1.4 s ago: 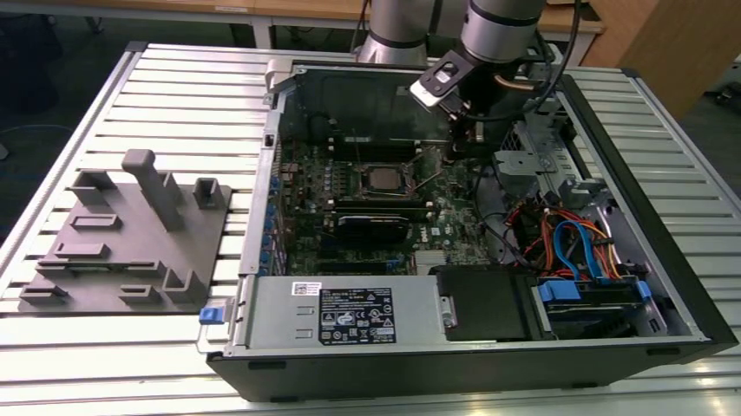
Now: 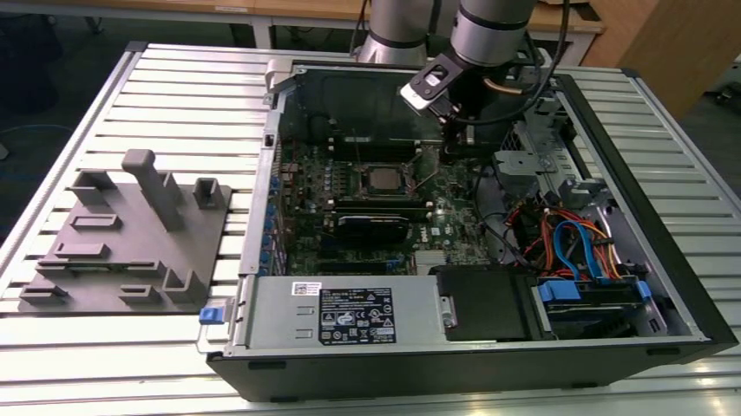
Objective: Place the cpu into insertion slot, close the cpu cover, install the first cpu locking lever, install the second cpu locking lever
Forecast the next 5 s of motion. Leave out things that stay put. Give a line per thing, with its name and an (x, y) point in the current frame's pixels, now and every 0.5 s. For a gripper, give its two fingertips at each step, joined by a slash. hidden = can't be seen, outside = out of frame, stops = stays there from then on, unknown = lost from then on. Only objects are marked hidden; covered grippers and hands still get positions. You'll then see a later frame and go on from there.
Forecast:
metal cpu locking lever: (426, 179) (423, 176) (420, 173) (417, 171) (416, 169) (415, 168) (413, 166) stops
gripper: (442, 167)/(442, 167) (438, 167)/(438, 166) (435, 167)/(435, 166) (434, 167)/(434, 166) (433, 167)/(433, 166) (431, 167)/(431, 166) (430, 167)/(430, 166) (427, 166)/(427, 166) (424, 166)/(424, 166) stops

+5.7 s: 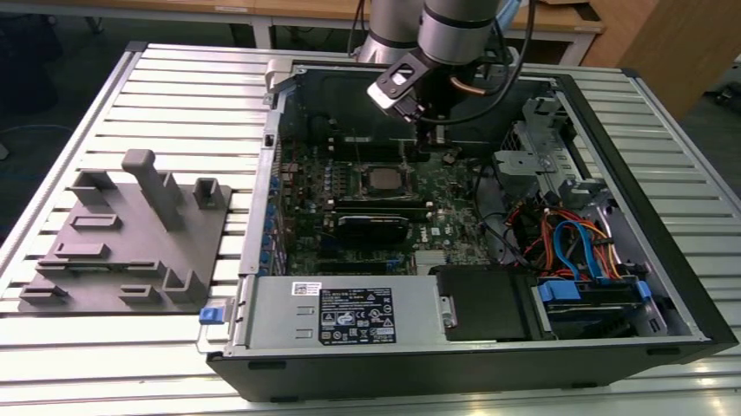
metal cpu locking lever: (405, 163) (405, 163) (403, 163) (402, 163) (400, 164) (399, 164) (396, 165) (393, 167) (390, 169) (387, 171) (386, 173)
gripper: (419, 166)/(419, 166) (418, 166)/(418, 166) (417, 167)/(417, 166) (410, 168)/(410, 167) (406, 169)/(406, 169) (401, 171)/(401, 171) (396, 173)/(396, 173) (391, 175)/(391, 175) (385, 178)/(385, 178) (379, 181)/(379, 181) (375, 183)/(375, 183)

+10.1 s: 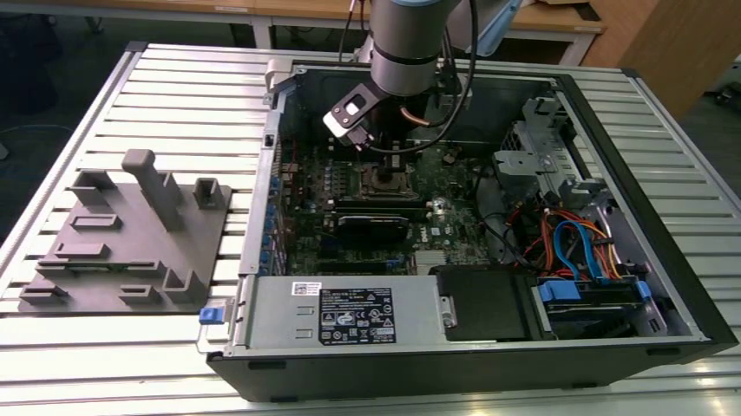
metal cpu locking lever: (386, 178) (387, 174) (389, 170) (392, 167) stops
gripper: (384, 185)/(384, 185) (384, 182)/(384, 182) (385, 177)/(385, 177) (386, 171)/(386, 171) stops

